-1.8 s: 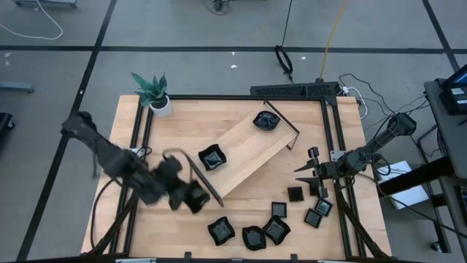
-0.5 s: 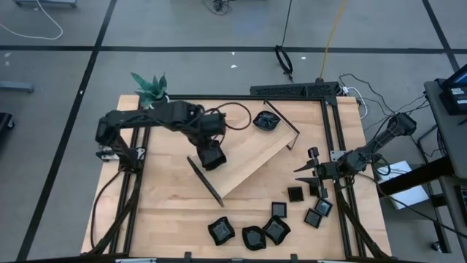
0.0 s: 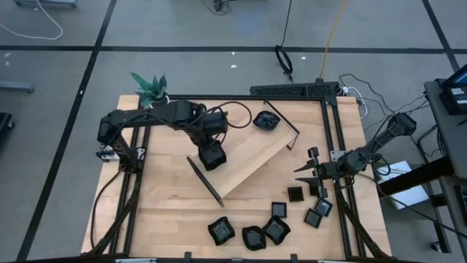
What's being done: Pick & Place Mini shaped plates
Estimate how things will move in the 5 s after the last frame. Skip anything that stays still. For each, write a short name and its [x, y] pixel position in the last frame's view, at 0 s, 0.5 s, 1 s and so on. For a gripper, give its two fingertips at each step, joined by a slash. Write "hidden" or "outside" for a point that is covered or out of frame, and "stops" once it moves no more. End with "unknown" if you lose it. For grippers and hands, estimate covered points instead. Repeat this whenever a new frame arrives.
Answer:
robot's left gripper: [207, 145]/[207, 145] [203, 145]/[205, 151] [204, 178]/[205, 185] [218, 230]/[217, 238] [220, 226]/[219, 233] [210, 219]/[212, 227] [210, 218]/[212, 225] [212, 219]/[214, 226] [213, 220]/[215, 227] stops

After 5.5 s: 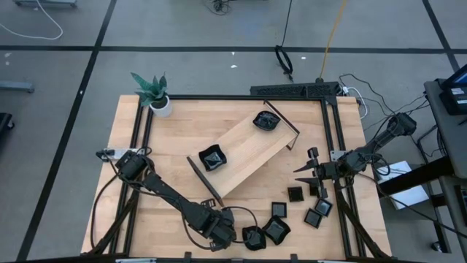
black wavy mini plate: hidden [223, 231] [220, 222] [215, 183] [214, 156] [212, 155] stops
robot's left gripper: [216, 220]/[218, 226] [217, 223]/[217, 223] [216, 220]/[216, 220] [204, 169]/[204, 170] [204, 148]/[204, 148] [202, 147]/[202, 147] [203, 147]/[203, 147] [202, 143]/[204, 148] [201, 139]/[204, 147] [198, 133]/[201, 141] [203, 139]/[206, 147]

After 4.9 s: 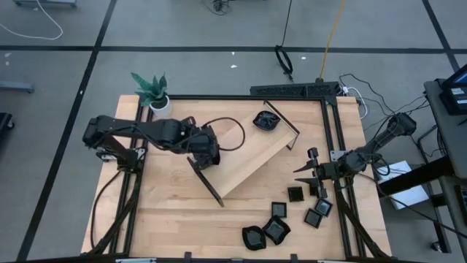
robot's left gripper: [203, 138]/[206, 146] [205, 145]/[208, 153] [205, 147]/[208, 155] [223, 170]/[224, 179] [226, 207]/[224, 217] [225, 193]/[223, 202] [207, 195]/[205, 201] [208, 178]/[208, 184] stops
robot's right gripper: [295, 179]/[294, 173] [295, 179]/[294, 173] [295, 179]/[294, 173] [294, 179]/[293, 173] [294, 191]/[292, 185] [277, 217]/[276, 210] [272, 224]/[274, 219] [274, 227]/[277, 222] [280, 228]/[282, 223] [283, 227]/[285, 222] [284, 223]/[286, 218]

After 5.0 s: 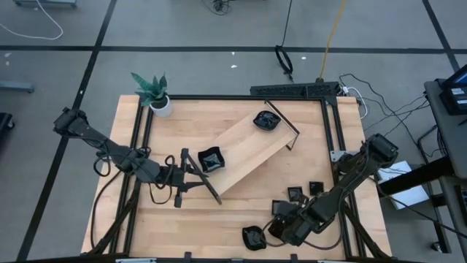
black wavy mini plate: [281, 229] [281, 229] [280, 230] [279, 230] [275, 227] [267, 203] [257, 168] [247, 154] [247, 153] [241, 163] [215, 159]
robot's left gripper: [209, 177]/[209, 183] [209, 177]/[208, 183] [209, 177]/[208, 183] [209, 177]/[208, 183] [209, 177]/[208, 183] [210, 176]/[210, 181] [229, 157]/[232, 173] [235, 147]/[239, 160] [236, 148]/[238, 155] [233, 152]/[233, 152] [209, 142]/[210, 142]
robot's right gripper: [284, 223]/[286, 218] [285, 222]/[287, 218] [286, 221]/[287, 221] [286, 222]/[286, 222] [282, 216]/[282, 216] [273, 207]/[273, 207] [274, 155]/[274, 155] [262, 152]/[262, 152] [259, 153]/[259, 153] [255, 181]/[255, 180] [261, 194]/[262, 189]

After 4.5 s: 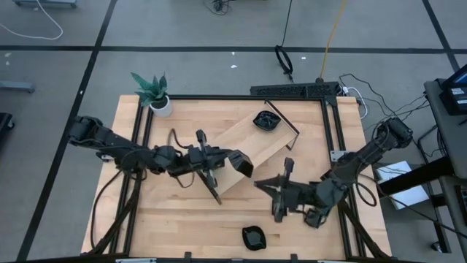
black wavy mini plate: [241, 163] [215, 159] stops
black wavy mini plate: [254, 237] [254, 237] [254, 237] [254, 237] [254, 237] [254, 237] [254, 237] [254, 237] [255, 237] [263, 224] [264, 221]
robot's left gripper: [233, 152]/[233, 152] [209, 142]/[210, 142] [208, 143]/[208, 143] [211, 141]/[211, 142] [210, 136]/[210, 145] [209, 145]/[208, 154] [209, 158]/[209, 166] [206, 158]/[206, 168] stops
robot's right gripper: [255, 181]/[255, 180] [261, 194]/[262, 189] [261, 194]/[262, 189] [261, 194]/[262, 189] [261, 195]/[262, 189] [282, 200]/[283, 192] [266, 216]/[265, 208] [257, 227]/[257, 220] [258, 236]/[257, 229] [260, 224]/[260, 219] [260, 209]/[260, 203]

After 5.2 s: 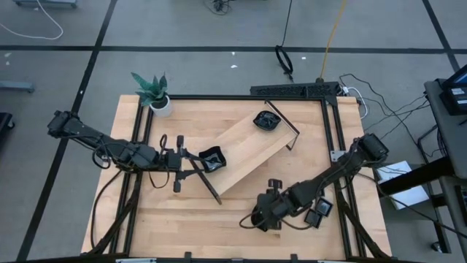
black wavy mini plate: [263, 220] [264, 219] [266, 219] [266, 219] [264, 209] [266, 166] [272, 115] [270, 118] [268, 120] stops
robot's right gripper: [262, 209]/[263, 200] [268, 212]/[269, 204] [268, 211]/[269, 206] [268, 208]/[268, 208] [265, 205]/[265, 205] [273, 150]/[273, 150] [278, 88]/[278, 88] [270, 104]/[270, 104] [266, 110]/[266, 110] [266, 108]/[266, 106] [276, 112]/[276, 107]

